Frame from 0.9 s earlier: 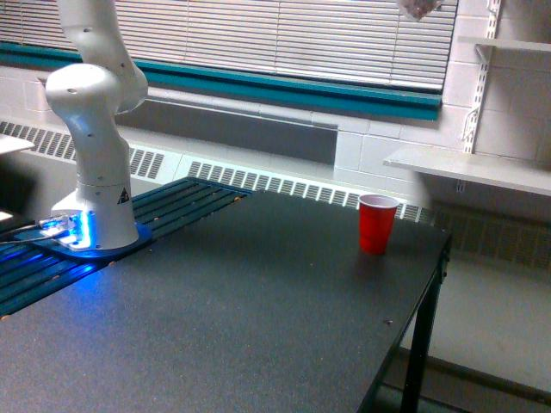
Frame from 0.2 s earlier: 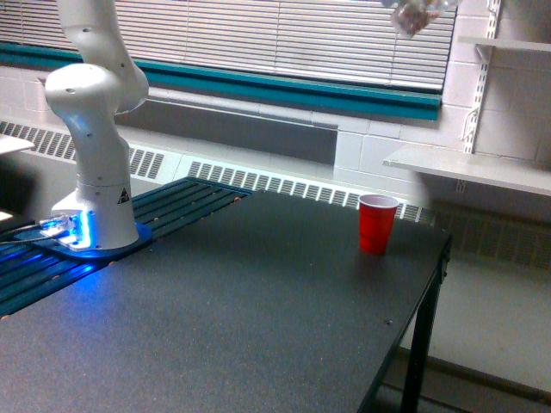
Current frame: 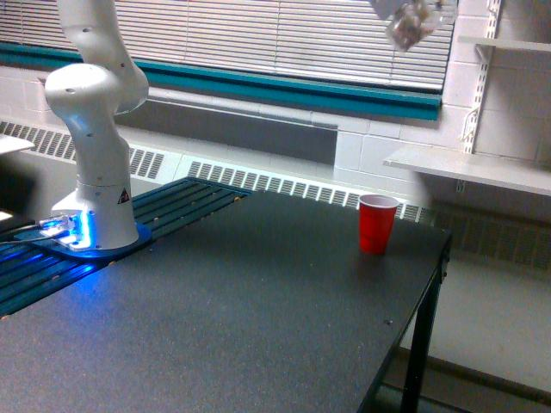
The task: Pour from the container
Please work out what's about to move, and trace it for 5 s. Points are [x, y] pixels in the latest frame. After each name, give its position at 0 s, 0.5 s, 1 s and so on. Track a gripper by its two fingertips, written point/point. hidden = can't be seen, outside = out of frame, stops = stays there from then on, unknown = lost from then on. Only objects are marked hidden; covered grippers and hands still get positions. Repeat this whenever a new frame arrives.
clear plastic cup: [418, 22] [400, 61] [385, 95] [371, 121] [365, 141] [357, 153] [351, 163] [354, 172] [355, 172] [351, 171] [350, 173]
small reddish pieces: [406, 32] [387, 71] [369, 106] [355, 133] [350, 151] [342, 161] [337, 170] [339, 177] stops
gripper: [421, 24]/[419, 25] [398, 73]/[396, 73] [380, 103]/[379, 103] [368, 128]/[366, 127] [361, 148]/[360, 147] [354, 159]/[353, 158] [345, 167]/[344, 166] [350, 175]/[348, 174] [351, 175]/[349, 174] [346, 173]/[344, 172] [347, 173]/[345, 172]

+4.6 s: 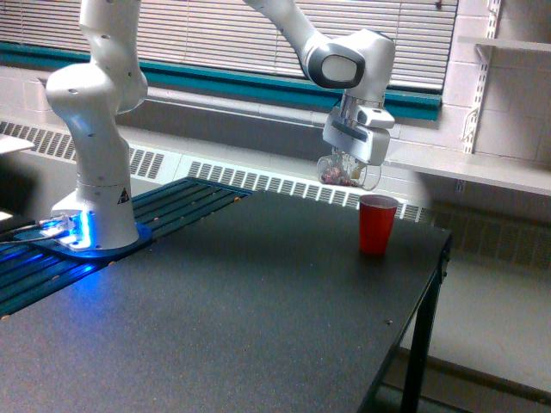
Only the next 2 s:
small reddish pieces: [337, 176] [342, 180] [346, 183] [362, 192] hidden

